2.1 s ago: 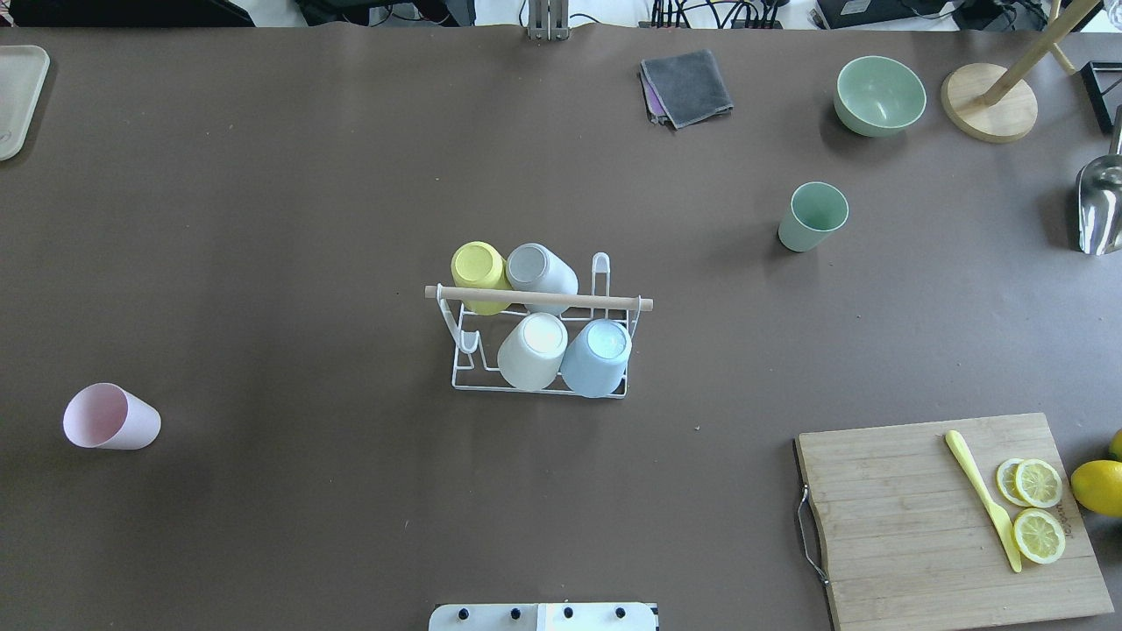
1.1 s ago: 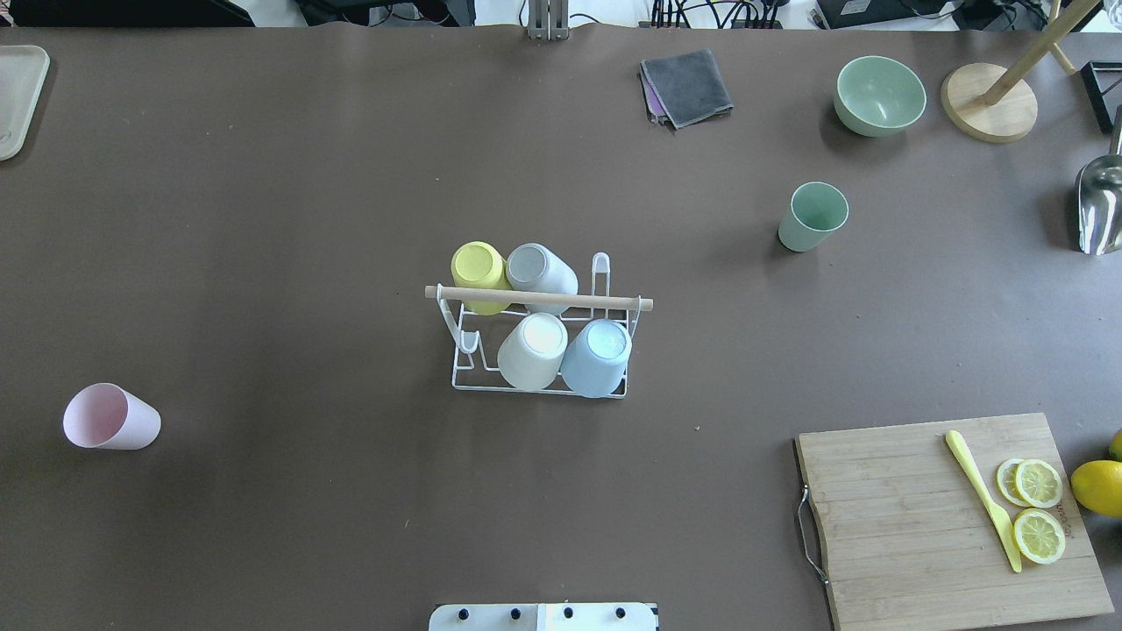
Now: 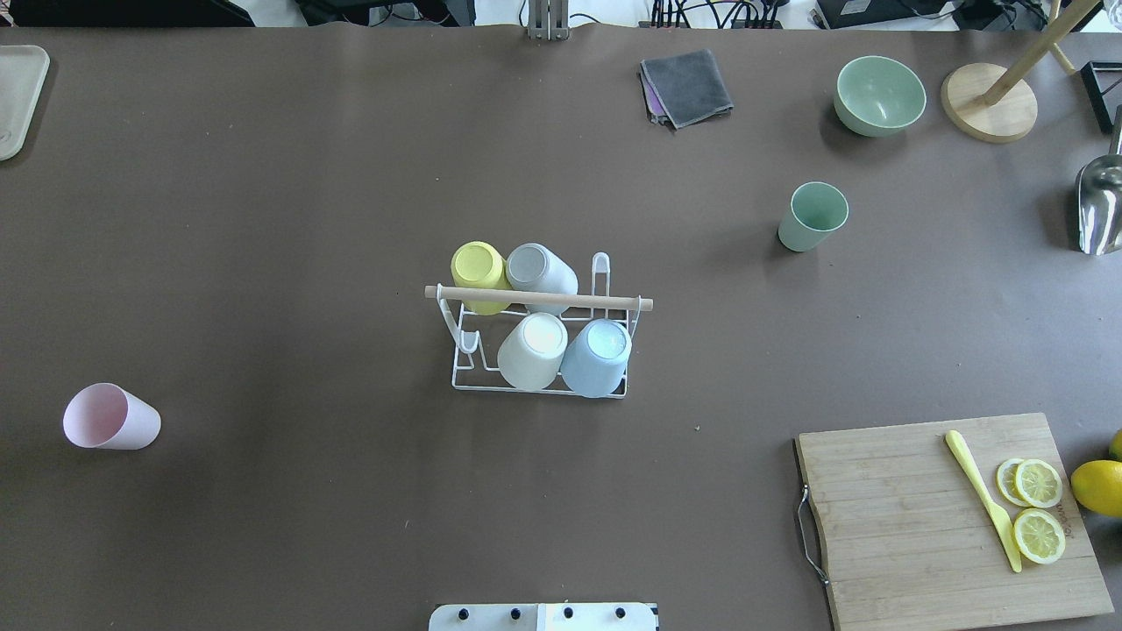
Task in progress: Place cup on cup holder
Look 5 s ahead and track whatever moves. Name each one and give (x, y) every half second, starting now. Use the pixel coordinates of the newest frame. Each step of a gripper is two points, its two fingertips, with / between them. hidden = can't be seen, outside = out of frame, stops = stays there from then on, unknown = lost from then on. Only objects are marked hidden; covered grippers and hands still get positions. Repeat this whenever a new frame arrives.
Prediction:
robot's left gripper: outside outside outside outside outside/(59, 311) (98, 327)/(155, 362) (112, 358)/(164, 398) (110, 365)/(158, 410) (105, 381)/(150, 428) (96, 384)/(134, 434) (92, 381)/(123, 433)
robot's right gripper: outside outside outside outside outside (1120, 214)/outside (967, 182)/(1032, 168) (870, 123)/(932, 110) (796, 115)/(856, 104) (758, 143)/(816, 132) (763, 160)/(819, 148)

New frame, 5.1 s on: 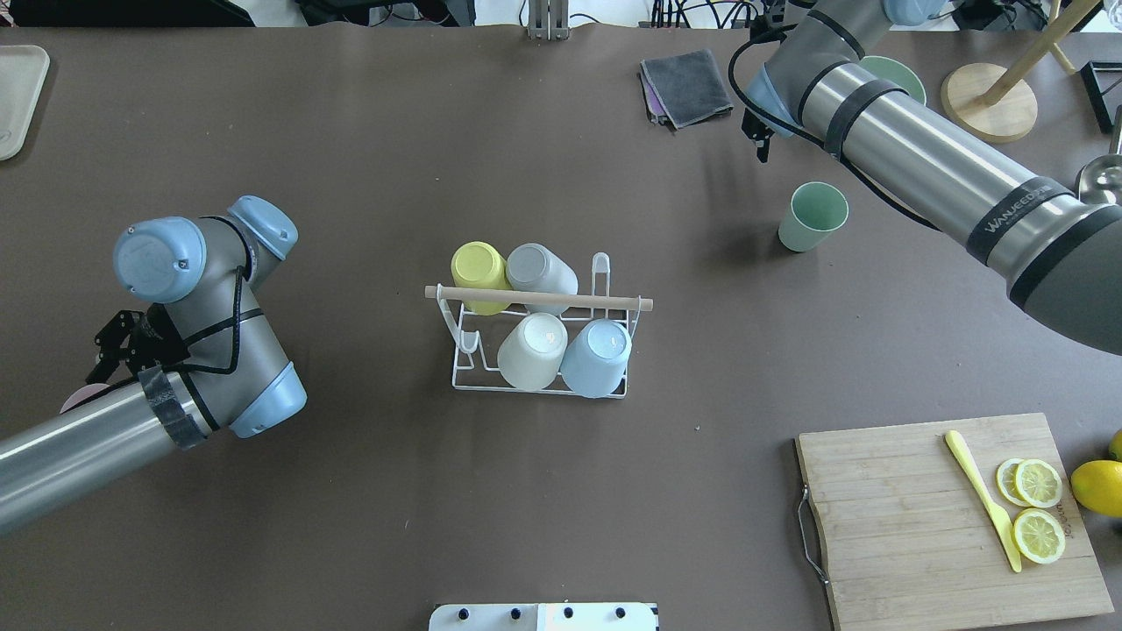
pink cup: (112, 417) (107, 417) (102, 417) (96, 417) (76, 409) (76, 402) (80, 391) (95, 369) (165, 347) (234, 326) (303, 309)
mint green cup: (813, 216) (813, 216) (813, 216) (813, 216) (813, 220) (813, 221) (811, 212) (798, 176) (774, 140) (750, 105) (729, 77)
robot's left gripper: (93, 383)/(124, 435) (94, 393)/(120, 447) (81, 390)/(102, 442) (77, 397)/(93, 441) (62, 394)/(80, 436) (20, 395)/(53, 431) (35, 385)/(70, 421) (52, 368)/(92, 401) (103, 311)/(143, 346) (188, 287)/(229, 326) (284, 307)/(331, 342)
robot's right gripper: (763, 162)/(819, 151) (765, 188)/(821, 180) (756, 214)/(812, 208) (762, 224)/(819, 217) (771, 235)/(827, 223) (779, 236)/(834, 222) (784, 236)/(825, 225) (768, 193)/(811, 182) (730, 124)/(773, 110) (712, 90)/(753, 71) (695, 87)/(736, 68)

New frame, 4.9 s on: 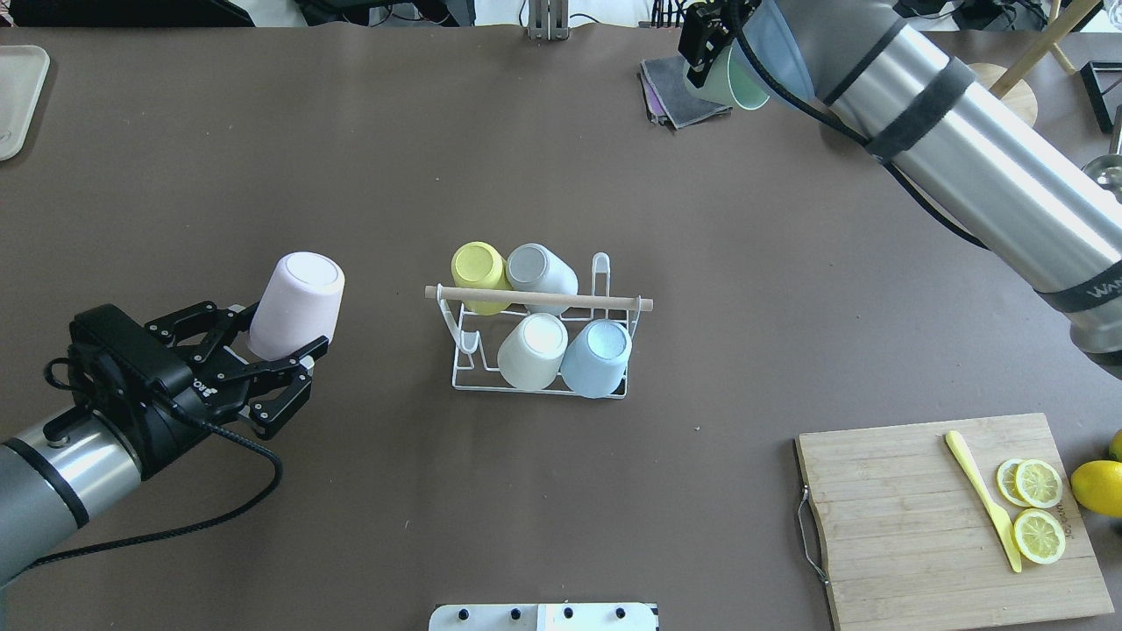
pink cup: (296, 307) (355, 333) (405, 342) (434, 334) (447, 322) (450, 324) (453, 326) (458, 335) (465, 347) stops
mint green cup: (729, 74) (724, 95) (696, 105) (660, 126) (626, 159) (596, 185) (588, 196) (587, 198) (586, 198) (591, 207) (598, 218)
robot's left gripper: (278, 305)/(324, 341) (334, 334)/(386, 363) (388, 347)/(439, 375) (413, 320)/(464, 345) (425, 321)/(475, 343) (426, 325)/(476, 345) (430, 327)/(480, 347) (420, 328)/(487, 354) (414, 320)/(487, 347) (359, 275)/(436, 305) (234, 195)/(304, 225)
robot's right gripper: (695, 85)/(737, 65) (688, 106)/(727, 87) (655, 100)/(692, 81) (633, 135)/(667, 113) (599, 165)/(632, 141) (563, 187)/(597, 161) (563, 202)/(592, 174) (568, 202)/(596, 173) (568, 204)/(593, 174) (559, 205)/(584, 175) (570, 230)/(592, 198)

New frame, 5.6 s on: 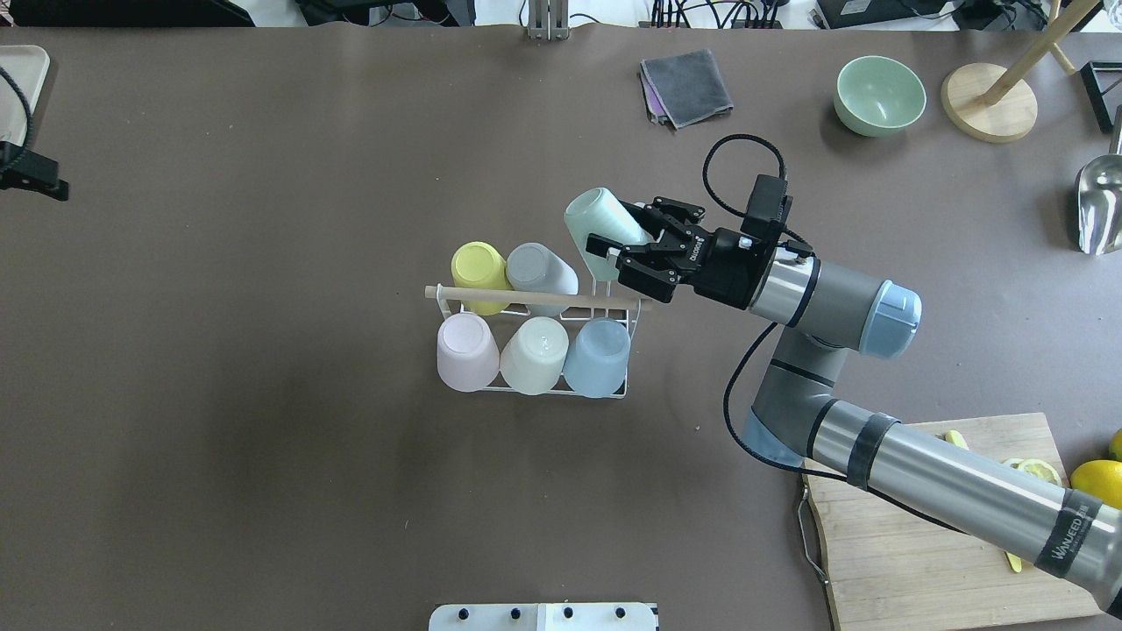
mint green cup: (607, 233) (602, 276) stops
robot's left gripper: outside/(65, 192) outside outside outside outside outside stops
robot's right gripper: (586, 238)/(606, 206) (592, 250)/(616, 207) (608, 203)/(636, 162) (609, 107)/(653, 77) (632, 74)/(690, 52) (739, 142)/(806, 123) (840, 207)/(911, 197) (936, 272)/(1008, 266) (1075, 285)/outside outside outside

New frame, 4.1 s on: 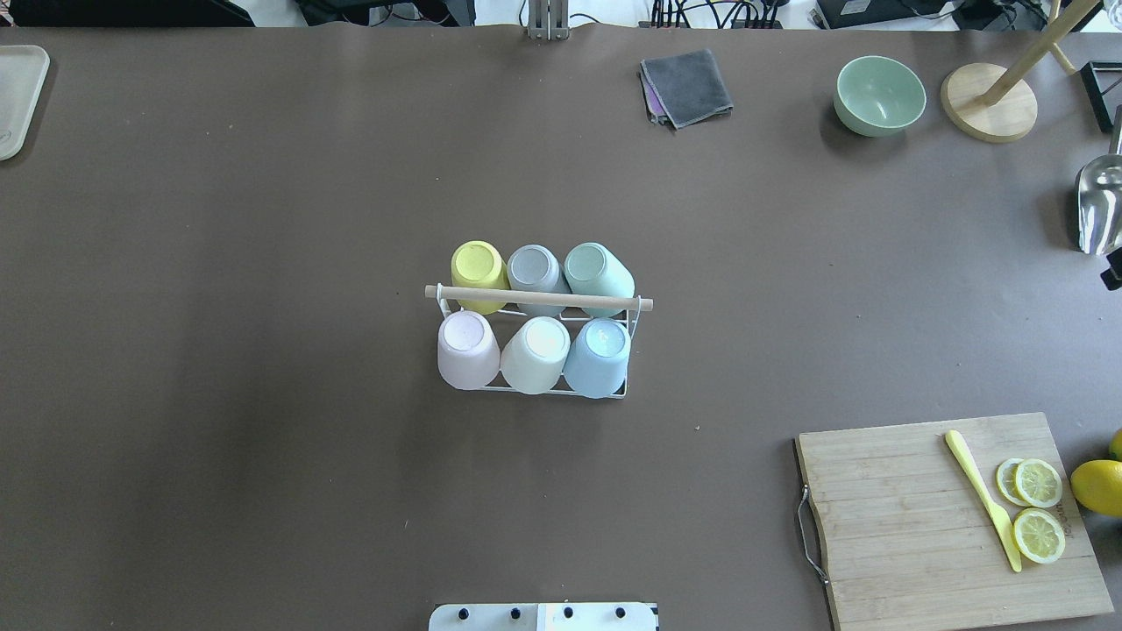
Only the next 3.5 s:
robot's right gripper: (1110, 284)/outside outside outside stops

